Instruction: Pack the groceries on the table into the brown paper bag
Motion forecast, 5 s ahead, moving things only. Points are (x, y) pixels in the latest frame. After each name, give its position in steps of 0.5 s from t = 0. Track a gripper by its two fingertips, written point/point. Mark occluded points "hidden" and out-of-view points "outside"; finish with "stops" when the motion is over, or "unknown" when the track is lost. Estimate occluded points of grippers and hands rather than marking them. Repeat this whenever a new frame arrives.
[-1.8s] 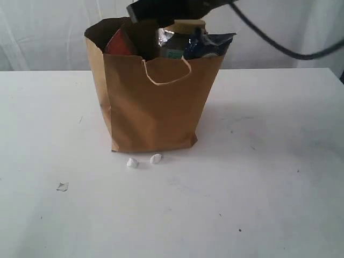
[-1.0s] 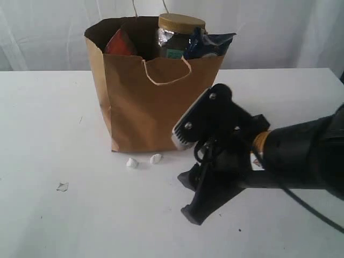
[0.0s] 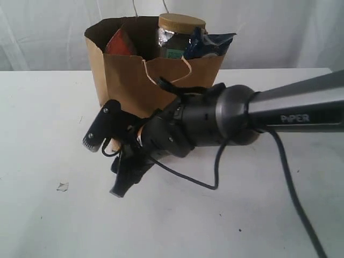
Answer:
robot's right gripper: (119, 171)/(134, 147) (110, 176)/(128, 157) (122, 167)/(142, 157) (116, 169)/(137, 162) (125, 169)/(129, 167) (117, 197)/(121, 194) (89, 42)/(92, 40) (142, 8)/(145, 6) (135, 31)/(147, 23) (142, 18)/(169, 3) (217, 74)/(251, 60)

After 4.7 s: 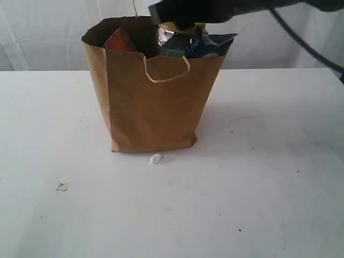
robot's right gripper: (167, 14)/(199, 3) (214, 124)/(245, 114) (163, 171)/(198, 159) (141, 167)/(174, 157) (145, 164)/(160, 160) (155, 179)/(160, 179) (158, 72)/(162, 72) outside (128, 36)/(144, 31) (145, 9)/(169, 1) outside

